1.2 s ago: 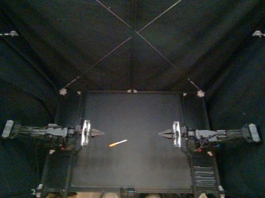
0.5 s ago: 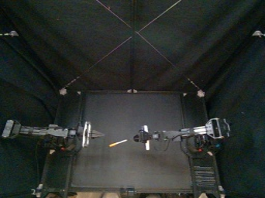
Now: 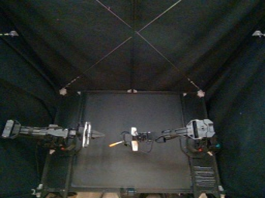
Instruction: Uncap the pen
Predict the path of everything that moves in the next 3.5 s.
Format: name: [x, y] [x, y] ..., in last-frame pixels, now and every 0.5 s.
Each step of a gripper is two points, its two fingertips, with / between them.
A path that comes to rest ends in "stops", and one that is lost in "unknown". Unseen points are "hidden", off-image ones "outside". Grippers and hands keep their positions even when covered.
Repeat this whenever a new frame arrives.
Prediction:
white pen with orange cap: [118, 143] [118, 143] [118, 143] [118, 142] [118, 138] [117, 137] [115, 136] [113, 135]
left gripper: [105, 135]/[105, 136] [105, 135]/[105, 136] [105, 135]/[105, 136] [105, 135]/[105, 136] [104, 132]/[104, 138] [105, 131]/[104, 138] [105, 130]/[105, 139] [106, 129]/[105, 139]
right gripper: [124, 136]/[125, 145] [122, 138]/[123, 145] [122, 140]/[122, 144] [122, 141]/[122, 143] [120, 138]/[120, 139] [120, 137]/[120, 138] stops

